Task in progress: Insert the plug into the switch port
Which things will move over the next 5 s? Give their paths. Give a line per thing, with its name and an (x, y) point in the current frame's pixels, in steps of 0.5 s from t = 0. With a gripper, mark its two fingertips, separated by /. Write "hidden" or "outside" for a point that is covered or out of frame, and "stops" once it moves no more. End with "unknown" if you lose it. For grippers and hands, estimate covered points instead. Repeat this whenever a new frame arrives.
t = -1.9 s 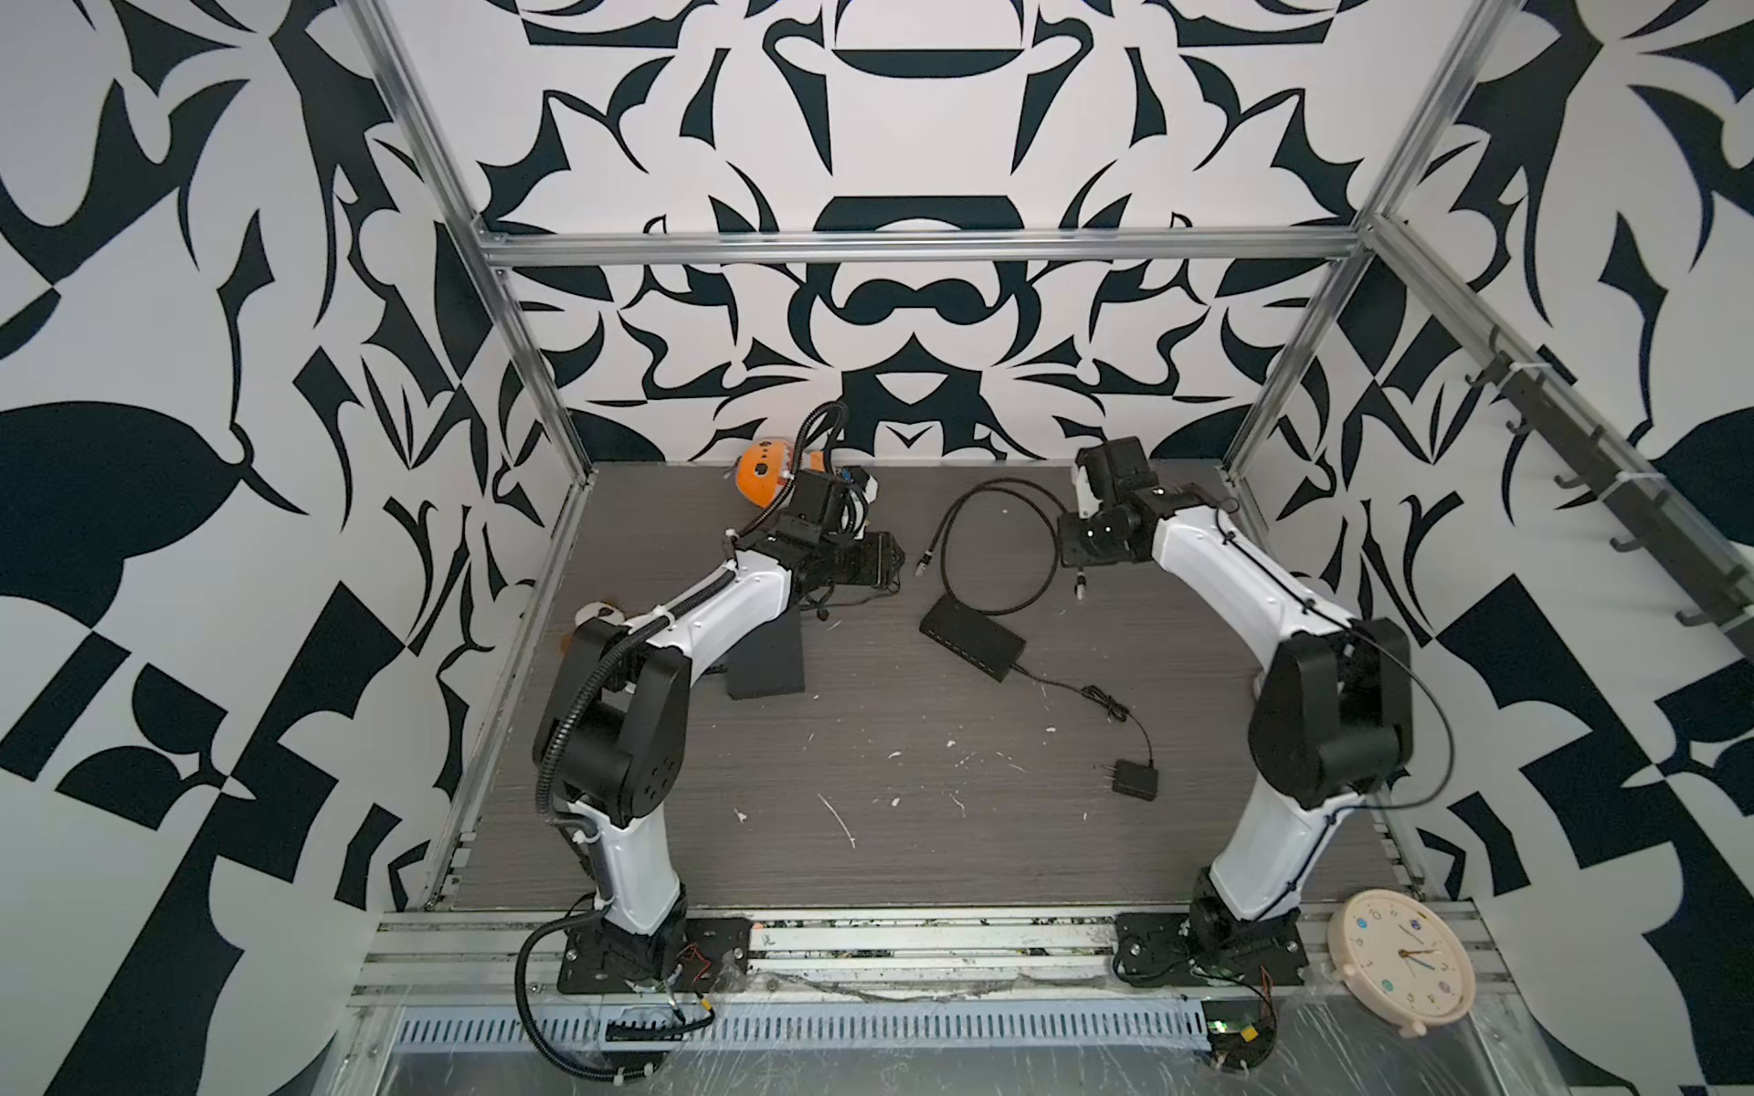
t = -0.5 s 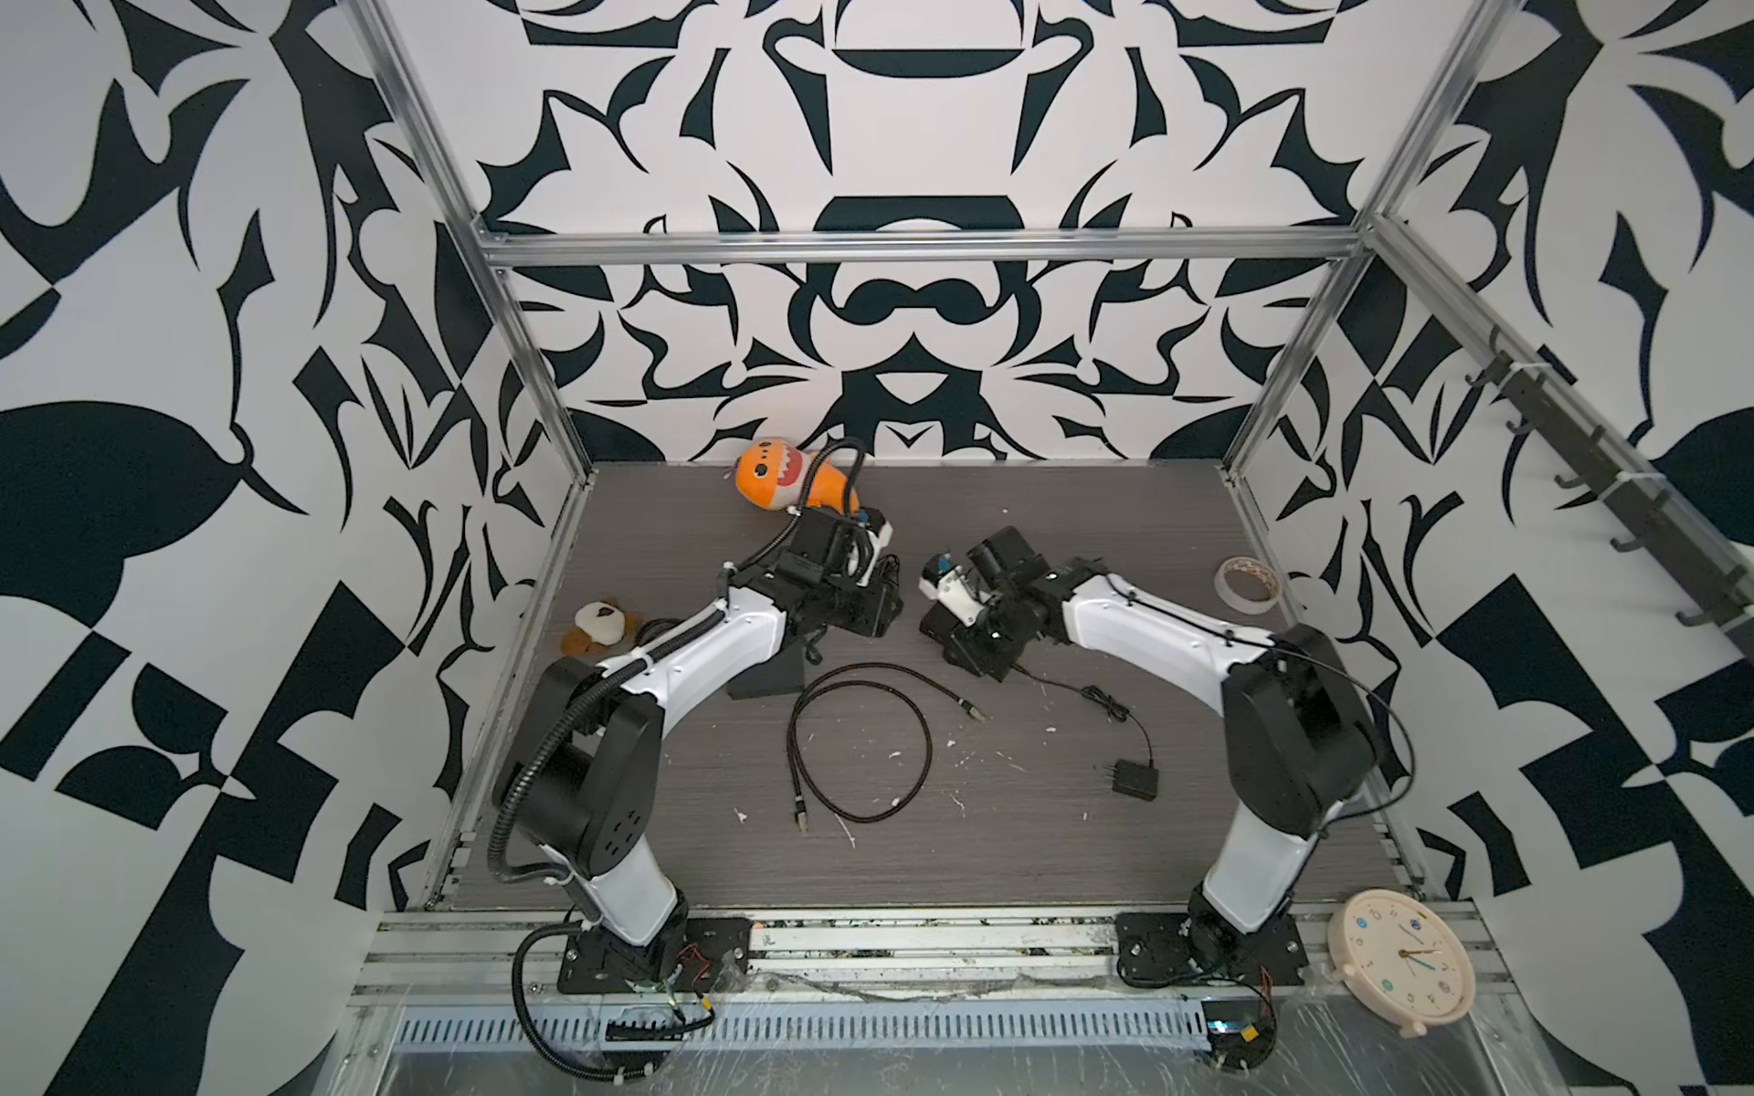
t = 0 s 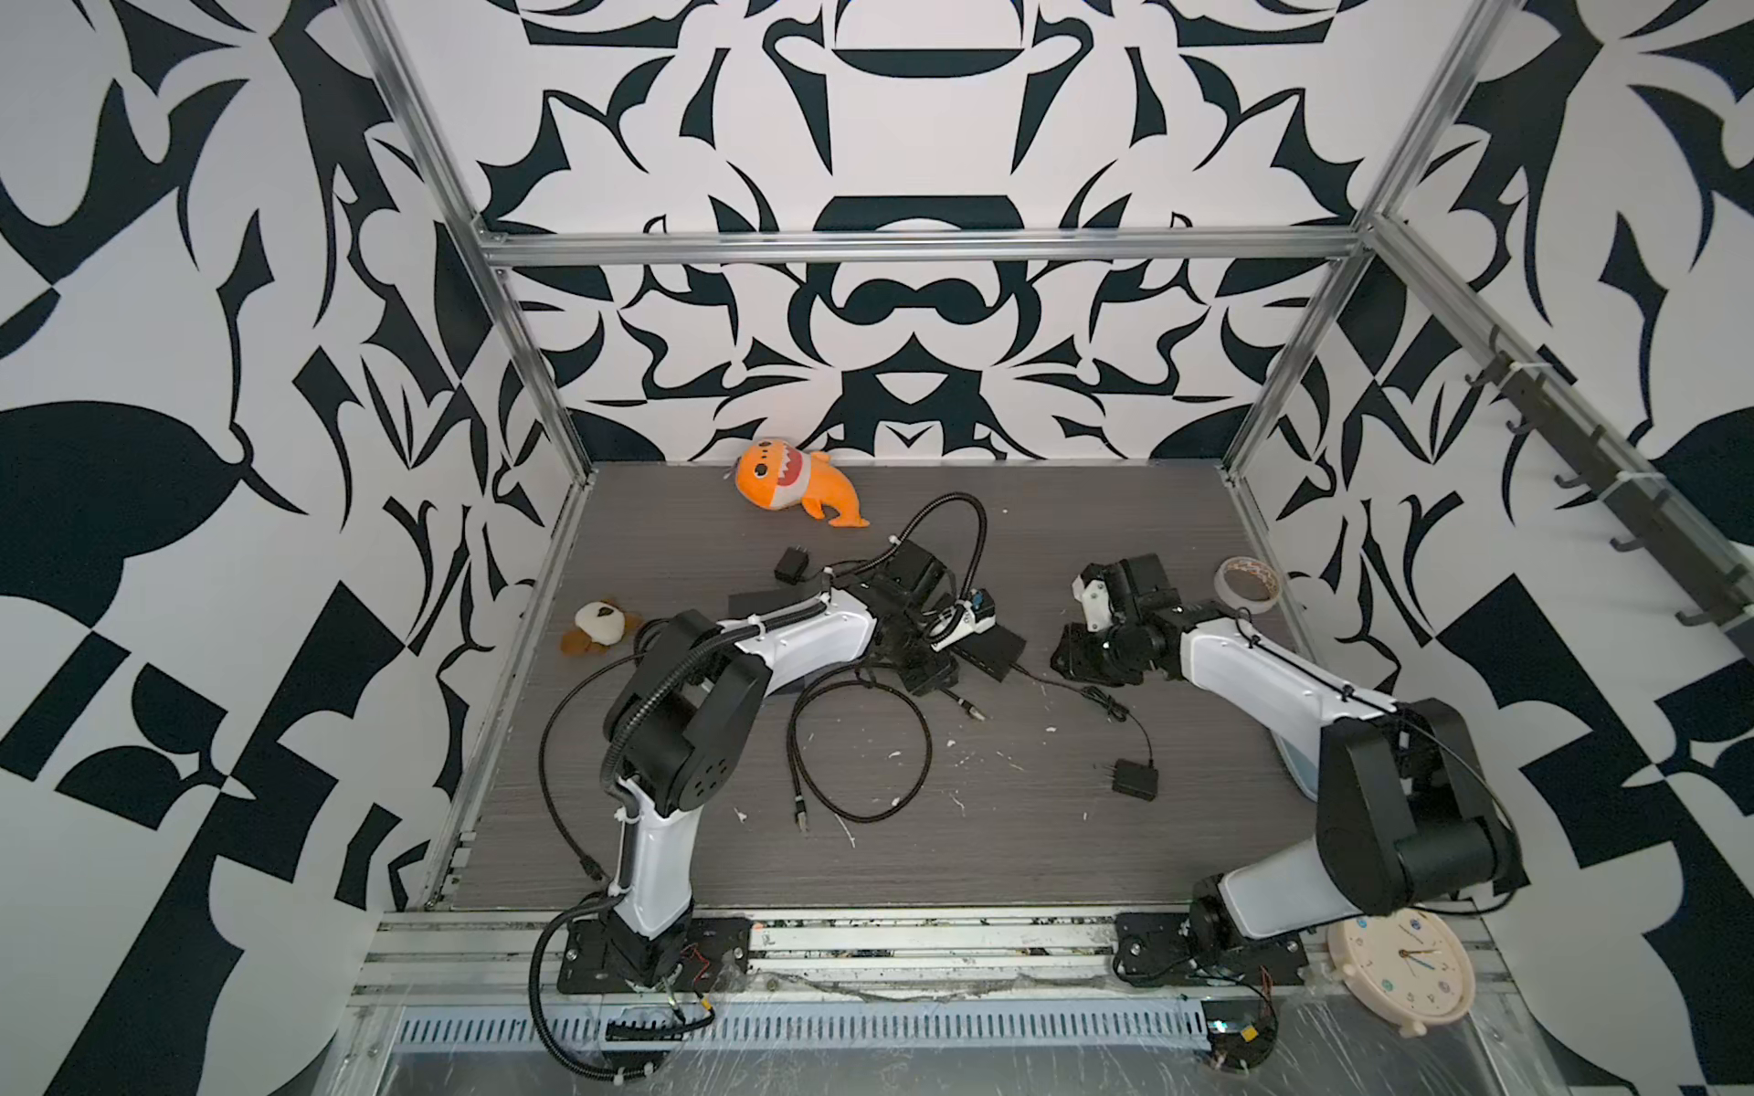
black coiled ethernet cable: (869, 740) (869, 740) (921, 784) (926, 781) (932, 778) (932, 778) (932, 778) (928, 773) (923, 765) (916, 764) (904, 761)
robot's left gripper: (938, 657)/(952, 683) (942, 674)/(952, 701) (956, 683)/(957, 684) (952, 681)/(952, 683) (957, 670)/(957, 670) (966, 677)/(972, 691) (980, 675)/(987, 692) (983, 679)/(985, 685) (974, 632)/(975, 636) stops
robot's right gripper: (1052, 663)/(1071, 666) (1050, 658)/(1070, 662) (1027, 695)/(1044, 700) (999, 669)/(1016, 673) (986, 658)/(1001, 662) (1039, 657)/(1057, 666) (1048, 664)/(1065, 673) (1038, 670)/(1054, 677) (991, 647)/(1005, 646) (990, 634)/(1000, 627) (980, 636)/(983, 633)

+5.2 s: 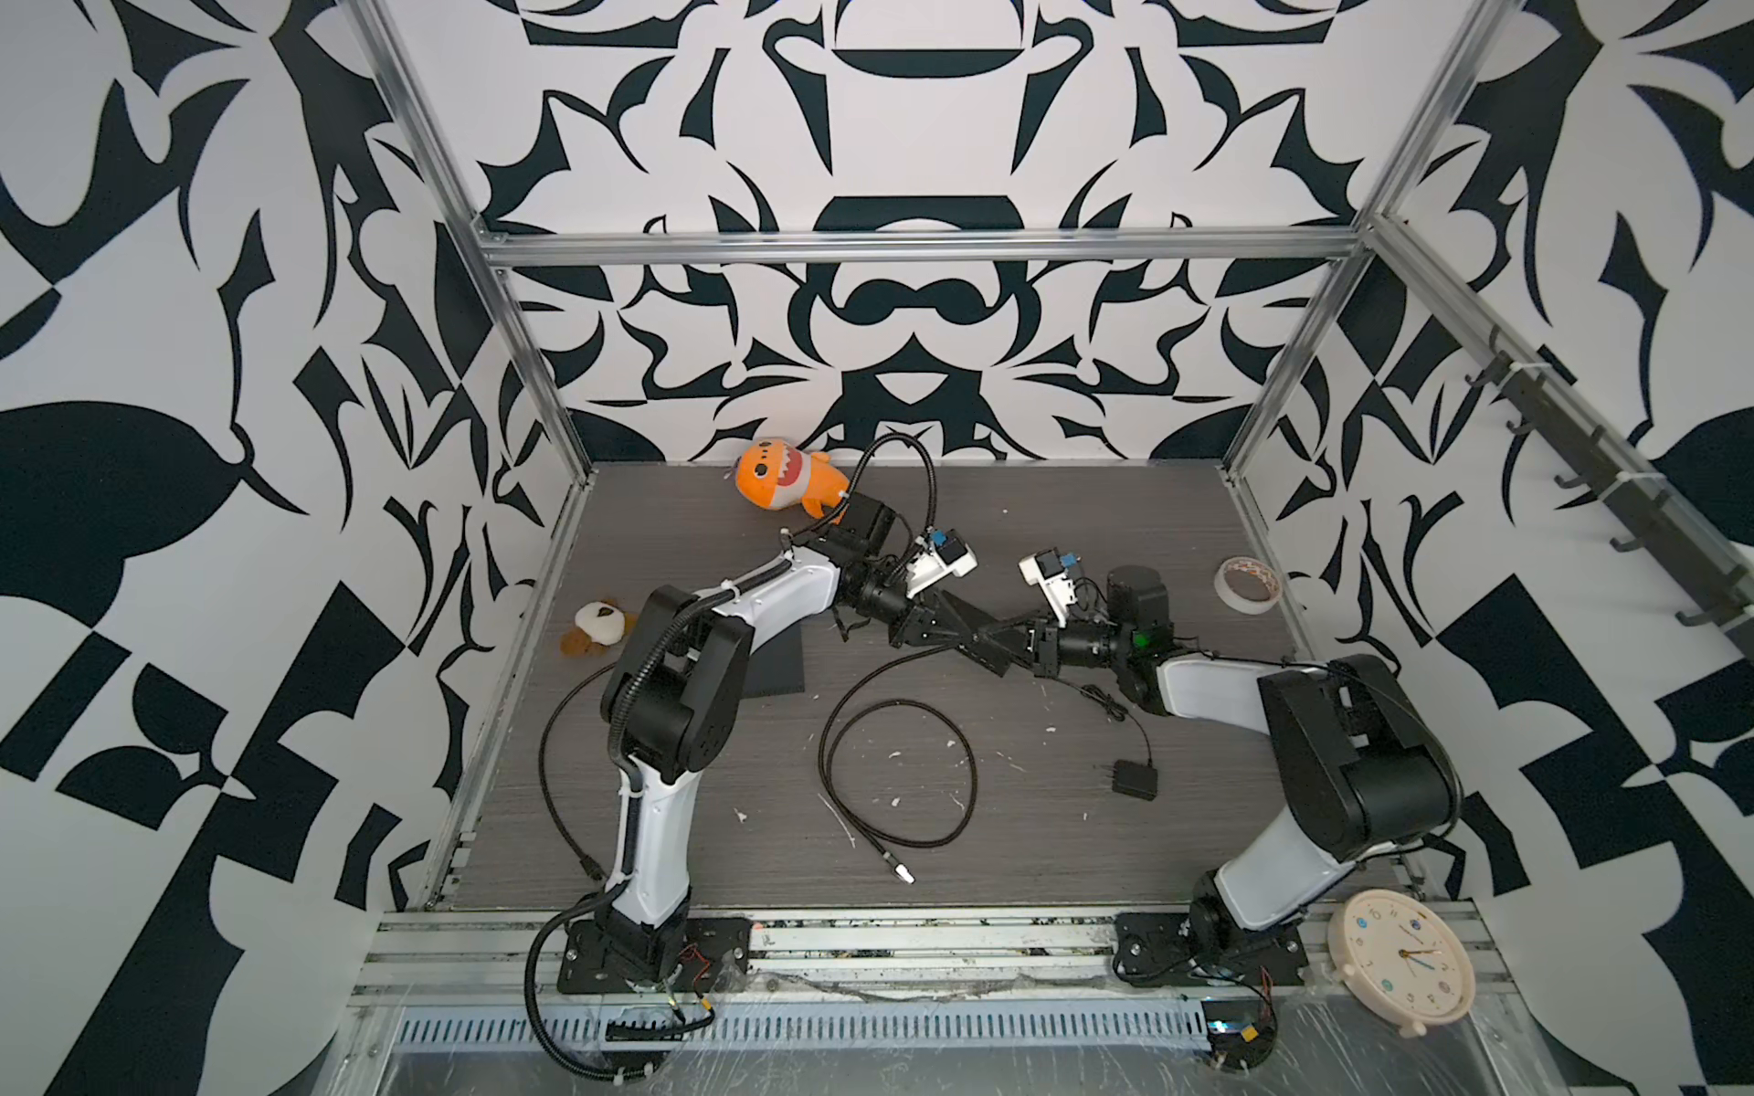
black coiled ethernet cable: (899, 759) (881, 751) (864, 743) (855, 732) (855, 735) (854, 741) (850, 748) (849, 753) (859, 751) (869, 748) (873, 747)
robot's right gripper: (980, 636)/(980, 636) (989, 637)/(989, 637) (992, 645)/(992, 645) (991, 647)/(992, 647) (989, 650)/(989, 650) (989, 653)/(989, 654) (989, 652)/(990, 653) (1024, 603)/(1043, 608) (996, 601)/(1019, 600) (981, 607)/(1002, 606) (979, 617)/(999, 618)

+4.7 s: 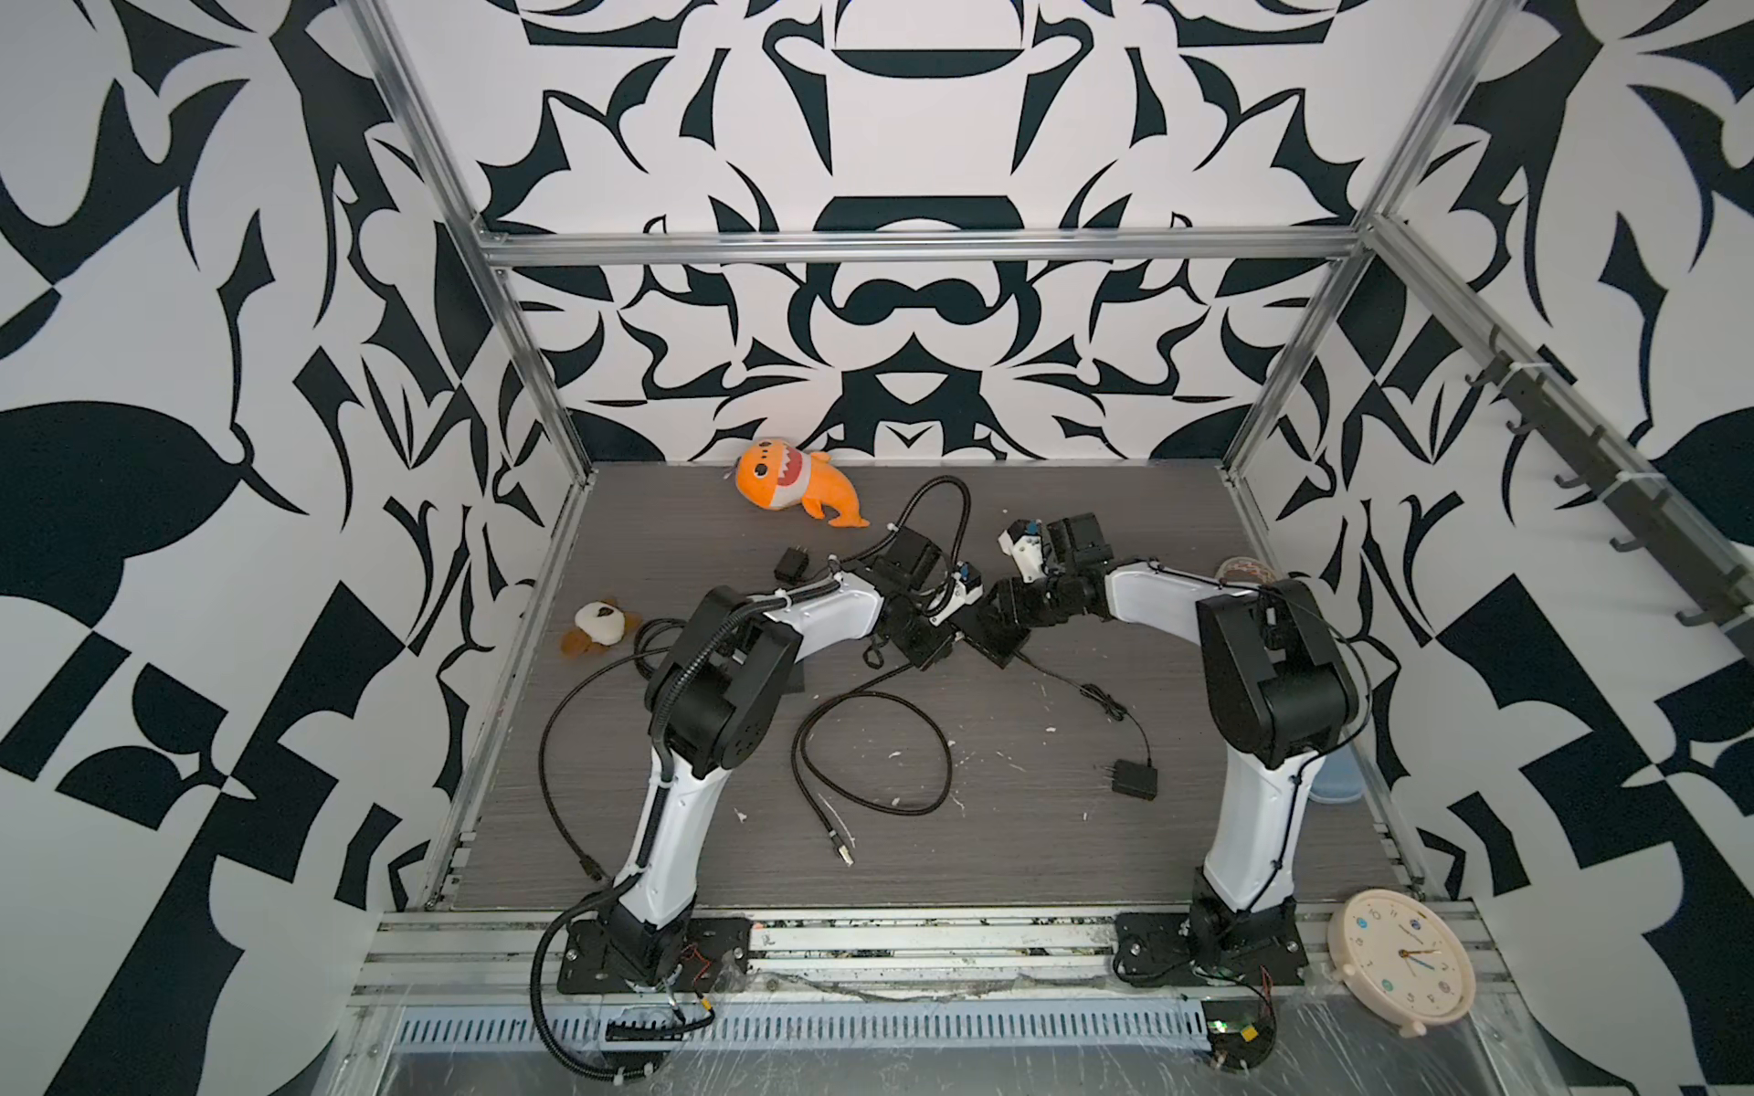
black coiled ethernet cable: (874, 748) (872, 746) (870, 746) (867, 749) (868, 753) (869, 756) (863, 750) (859, 745) (866, 738) (889, 724) (900, 716)
small black network switch: (984, 625) (982, 628) (981, 630) (980, 631) (978, 634) (976, 636) (973, 638) (973, 635) (979, 629) (1007, 622) (1020, 618)
robot's left gripper: (939, 647)/(944, 652) (938, 646)/(943, 651) (939, 650)/(944, 656) (940, 653)/(945, 659) (938, 653)/(943, 658) (937, 653)/(942, 658) (938, 652)/(943, 658) (942, 649)/(947, 655) (950, 646)/(955, 651) (962, 641)/(967, 647) (981, 599)/(1005, 624)
robot's right gripper: (979, 612)/(1000, 611) (980, 618)/(999, 620) (983, 617)/(998, 620) (983, 619)/(996, 622) (980, 623)/(993, 626) (980, 630)/(992, 633) (976, 633)/(987, 637) (977, 628)/(987, 632) (983, 623)/(993, 627) (1009, 628)/(1021, 634) (1054, 604)/(1073, 614)

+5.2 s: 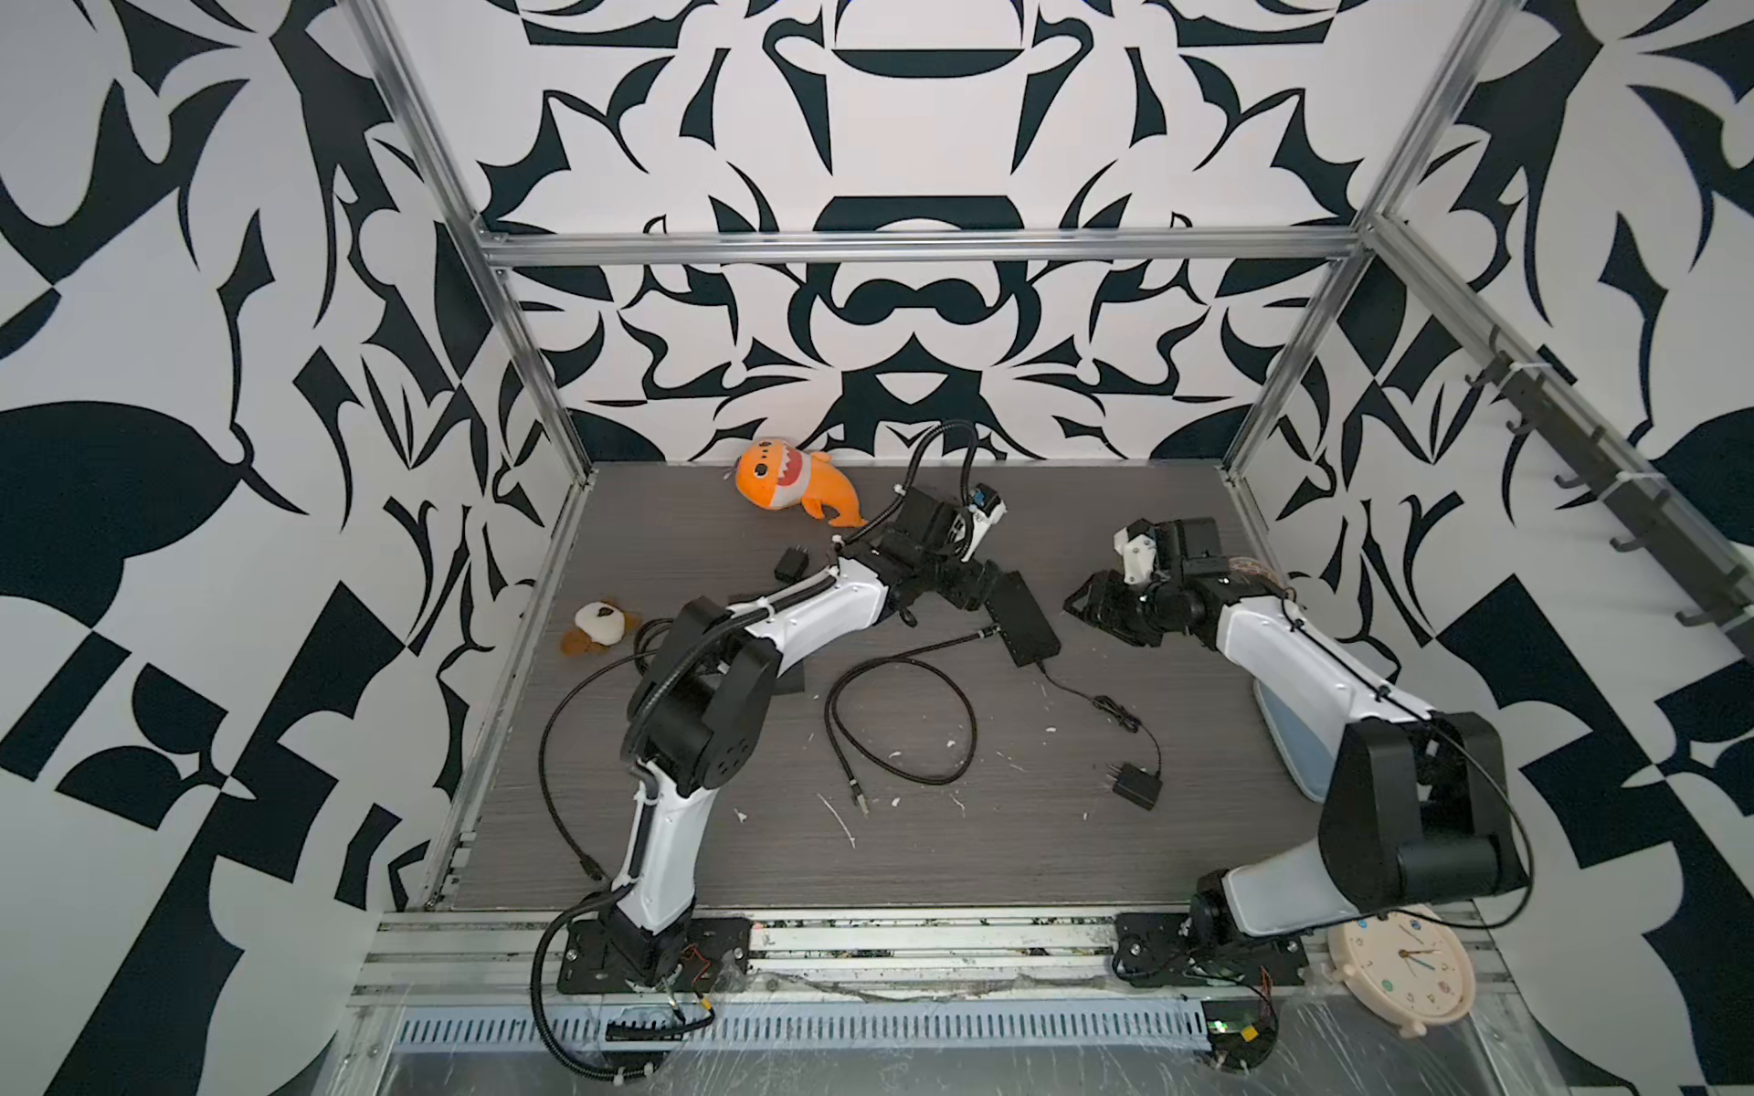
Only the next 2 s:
robot's left gripper: (964, 551)/(999, 575) (807, 548)/(861, 558) (662, 611)/(731, 599) (638, 639)/(707, 630) (631, 632)/(699, 620)
robot's right gripper: (1065, 606)/(1089, 618) (1035, 621)/(1082, 626) (1059, 636)/(1127, 637) (1134, 673)/(1206, 676) (1092, 653)/(1157, 647)

